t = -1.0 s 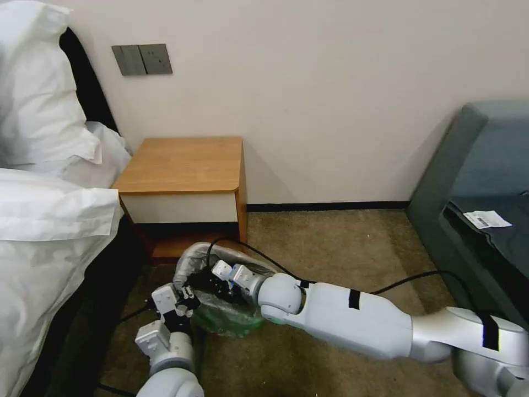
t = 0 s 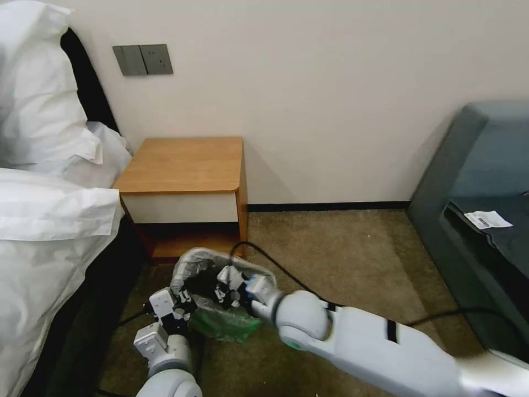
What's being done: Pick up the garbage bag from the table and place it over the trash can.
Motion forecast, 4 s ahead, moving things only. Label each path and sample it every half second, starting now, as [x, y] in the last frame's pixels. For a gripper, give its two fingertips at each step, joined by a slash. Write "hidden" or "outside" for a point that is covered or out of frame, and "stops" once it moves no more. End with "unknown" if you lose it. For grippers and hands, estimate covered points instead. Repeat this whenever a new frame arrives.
green trash can: [224, 296] [237, 303] [242, 321] [244, 326] [240, 311] stops
translucent garbage bag: [222, 293] [236, 299] [241, 317] [243, 323] [240, 309] stops
robot's left gripper: [178, 281]/[181, 279] [194, 288]/[196, 286] [198, 309]/[200, 307] [196, 315]/[201, 311] [186, 321]/[207, 303] [167, 290]/[201, 273] [175, 254]/[212, 256] stops
robot's right gripper: [207, 279]/[207, 279] [261, 242]/[252, 250] [281, 232]/[254, 249] [278, 240]/[246, 263] [278, 239]/[247, 263] [291, 235]/[257, 251] [327, 232]/[289, 240] stops

